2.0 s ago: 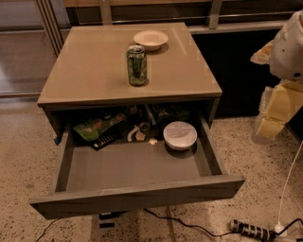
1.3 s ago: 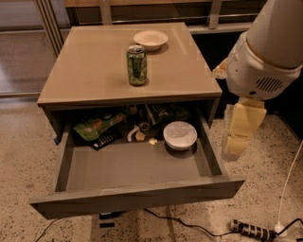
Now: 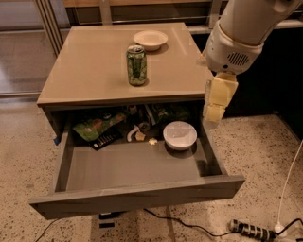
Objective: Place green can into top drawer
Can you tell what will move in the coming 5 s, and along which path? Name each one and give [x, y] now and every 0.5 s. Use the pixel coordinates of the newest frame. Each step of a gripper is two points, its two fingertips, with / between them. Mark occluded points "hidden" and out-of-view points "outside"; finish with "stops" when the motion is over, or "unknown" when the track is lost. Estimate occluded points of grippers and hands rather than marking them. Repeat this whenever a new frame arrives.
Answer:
robot gripper: [210, 125]/[198, 62] [198, 112]/[189, 56] [190, 107]/[183, 54] [176, 108]/[170, 57] [171, 107]/[165, 57] [168, 99]/[163, 53] [166, 94]/[161, 52] [165, 95]/[161, 56] [163, 93]/[160, 58] [160, 92]/[158, 58] [154, 95]/[151, 61]

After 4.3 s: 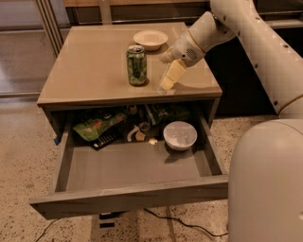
green can: [137, 66] [137, 66] [134, 66] [130, 67] [130, 68] [126, 69] stops
robot gripper: [162, 92]/[160, 58] [156, 93]/[154, 60] [151, 96]/[147, 62] [148, 97]/[142, 65] [146, 97]/[141, 67] [144, 93]/[138, 71] [148, 97]/[142, 62] [147, 97]/[140, 62] [141, 91]/[136, 57] [136, 86]/[132, 51] [131, 82]/[129, 56]

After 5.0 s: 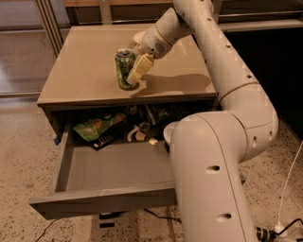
green can: [126, 69] [126, 68] [126, 67] [129, 65] [140, 61] [144, 64] [153, 69] [163, 78] [165, 86] [167, 94] [162, 105]
robot gripper: [131, 82]/[129, 56] [128, 79]/[127, 60] [127, 77]/[126, 61] [131, 75]/[130, 59] [141, 71]/[140, 55] [145, 74]/[144, 58] [154, 79]/[153, 62] [163, 89]/[162, 71] [165, 97]/[165, 79] [167, 105]/[167, 88] [163, 116]/[162, 98]

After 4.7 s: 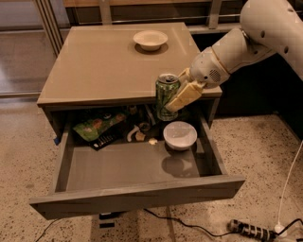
green can: [168, 97] [159, 109] [150, 121] [146, 114] [142, 108] [142, 117] [142, 126] [142, 133] [142, 138] [142, 145] [142, 145]
robot gripper: [168, 108]/[168, 90] [160, 120]/[159, 102] [151, 132]/[150, 114] [147, 125]/[146, 107] [143, 117]/[142, 101] [143, 126]/[142, 110] [144, 135]/[143, 120] [144, 143]/[143, 128] [143, 147]/[143, 132] [143, 154]/[142, 139] [143, 154]/[142, 139]

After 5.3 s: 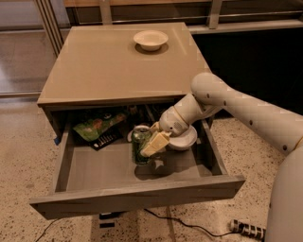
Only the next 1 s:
green can: [142, 145] [160, 158] [178, 172]
robot gripper: [143, 154]/[142, 139] [147, 157]/[144, 133] [152, 160]/[146, 127]

